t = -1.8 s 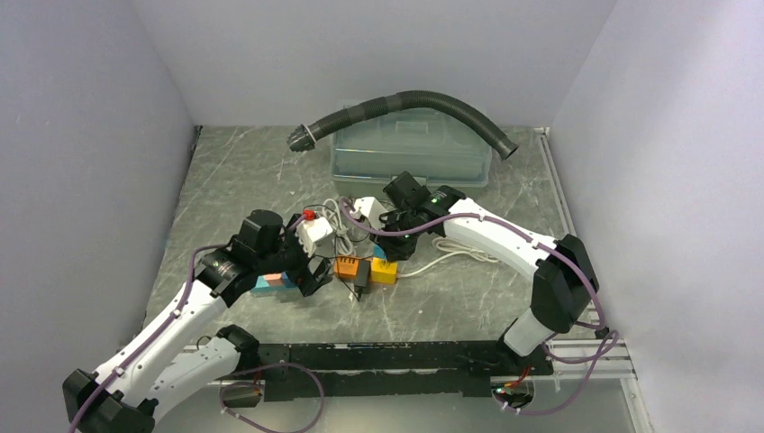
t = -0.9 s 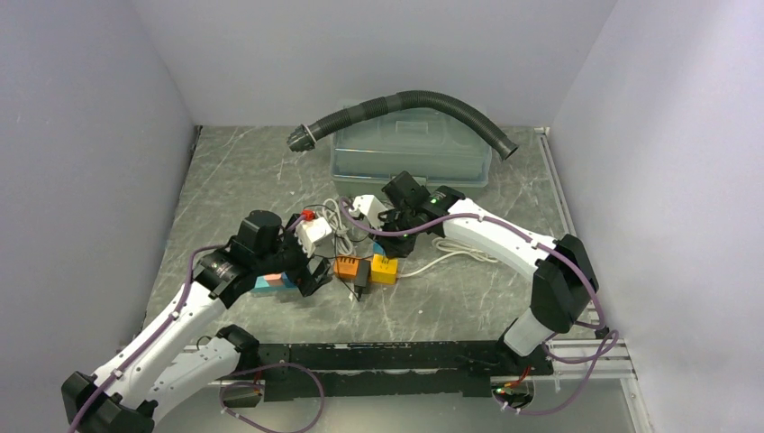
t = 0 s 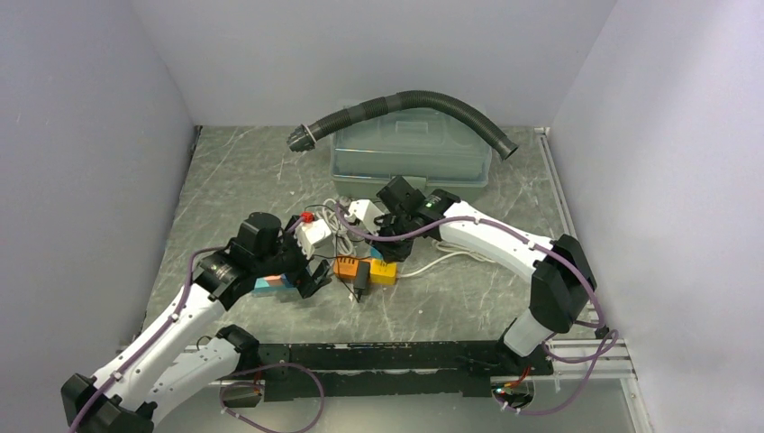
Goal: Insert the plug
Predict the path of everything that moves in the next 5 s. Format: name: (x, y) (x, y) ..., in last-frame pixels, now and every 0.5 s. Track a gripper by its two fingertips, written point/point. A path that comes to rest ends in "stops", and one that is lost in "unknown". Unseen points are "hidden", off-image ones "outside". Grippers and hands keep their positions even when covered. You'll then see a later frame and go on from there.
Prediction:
robot's left gripper: (313, 249)/(331, 279) (331, 243)/(346, 272) (350, 239)/(357, 265) (367, 246)/(369, 275) (372, 253)/(372, 267) (372, 245)/(372, 278) (355, 245)/(359, 275) (350, 261)/(350, 290) (363, 268)/(359, 292) (368, 271)/(363, 295) (367, 279)/(362, 300)

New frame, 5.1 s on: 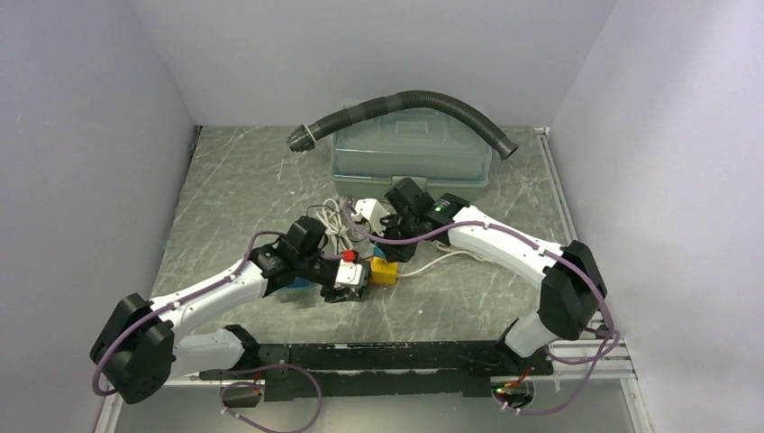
light blue plug adapter: (382, 254) (382, 253) (382, 252) (382, 252) hidden hidden (367, 263) (368, 262) (375, 249) (381, 239) (382, 237)
robot's left gripper: (367, 280)/(362, 300) (363, 287)/(361, 301) (362, 281)/(360, 296) (361, 282)/(359, 296) (361, 280)/(359, 294) (362, 248)/(366, 277) (365, 262)/(365, 275) (363, 269)/(362, 282) (358, 266)/(357, 295) (357, 275)/(354, 300) (360, 281)/(359, 293)
robot's right gripper: (388, 260)/(390, 255) (390, 258)/(391, 253) (390, 258)/(391, 253) (388, 258)/(389, 253) (390, 257)/(392, 251) (379, 257)/(381, 251) (368, 273)/(368, 267) (368, 280)/(367, 274) (381, 260)/(382, 255) (390, 248)/(392, 244) (389, 249)/(391, 245)

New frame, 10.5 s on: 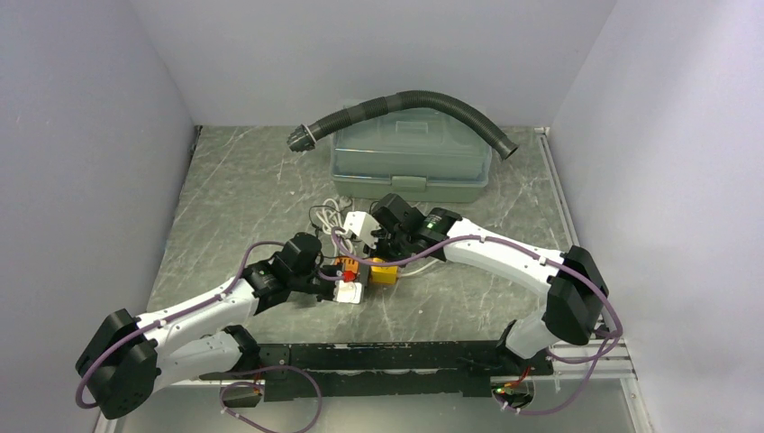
robot's left gripper: (358, 287)/(358, 288) (358, 287)/(358, 288) (358, 285)/(358, 286) (358, 284)/(358, 285) (358, 284)/(358, 285) (358, 284)/(358, 285) (353, 282)/(353, 284) (315, 207)/(329, 242) (216, 210)/(248, 216) (230, 237)/(257, 233) (247, 212)/(276, 215)
robot's right gripper: (388, 260)/(389, 254) (388, 261)/(389, 255) (387, 261)/(389, 256) (387, 263)/(388, 257) (387, 265)/(388, 260) (386, 267)/(388, 259) (386, 276)/(396, 244) (399, 215)/(423, 187) (467, 218)/(502, 218) (506, 214)/(537, 227) (498, 212)/(529, 223)

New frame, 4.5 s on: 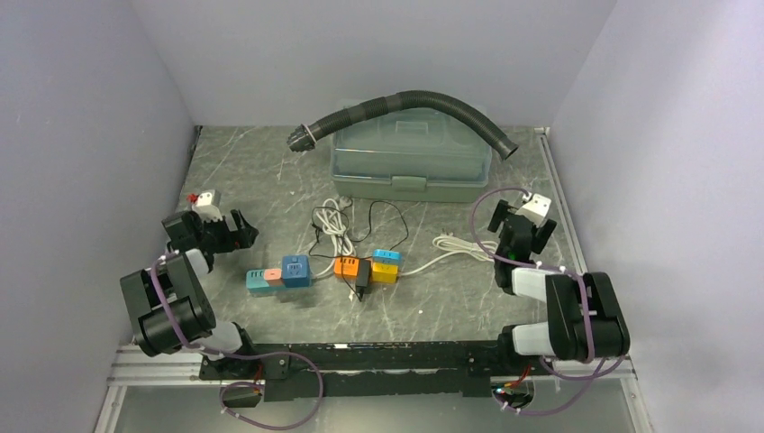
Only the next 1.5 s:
robot's left gripper: (230, 234)/(257, 231) (249, 212)/(278, 215) stops

